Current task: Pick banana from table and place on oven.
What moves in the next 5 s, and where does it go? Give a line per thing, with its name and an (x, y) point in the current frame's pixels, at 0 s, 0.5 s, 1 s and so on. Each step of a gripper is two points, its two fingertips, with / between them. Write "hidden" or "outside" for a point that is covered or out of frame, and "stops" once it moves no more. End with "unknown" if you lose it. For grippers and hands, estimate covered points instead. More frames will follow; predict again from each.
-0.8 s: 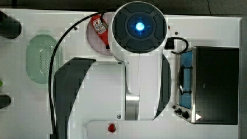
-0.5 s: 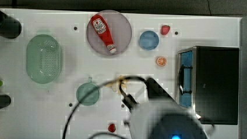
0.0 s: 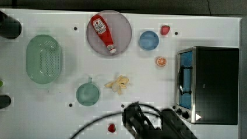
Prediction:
peeled yellow banana: (118, 84) (118, 84) (118, 84) (118, 84) (118, 84) hidden hidden hidden hidden (138, 76) hidden
gripper: (158, 135)/(137, 109) (139, 99)/(122, 82) (133, 92)/(120, 79) (131, 87)/(119, 75) (127, 95)/(116, 83) (121, 86)/(116, 81) (121, 83)/(117, 78) (122, 78)/(118, 73) (128, 82)/(121, 74) (159, 81)/(153, 73) (201, 79)/(194, 72)

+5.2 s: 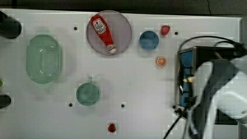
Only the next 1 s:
peeled yellow banana: (200, 81) (216, 89) (221, 92)
gripper: (216, 83)/(209, 76) (242, 102)/(232, 93) (243, 95)/(225, 80)

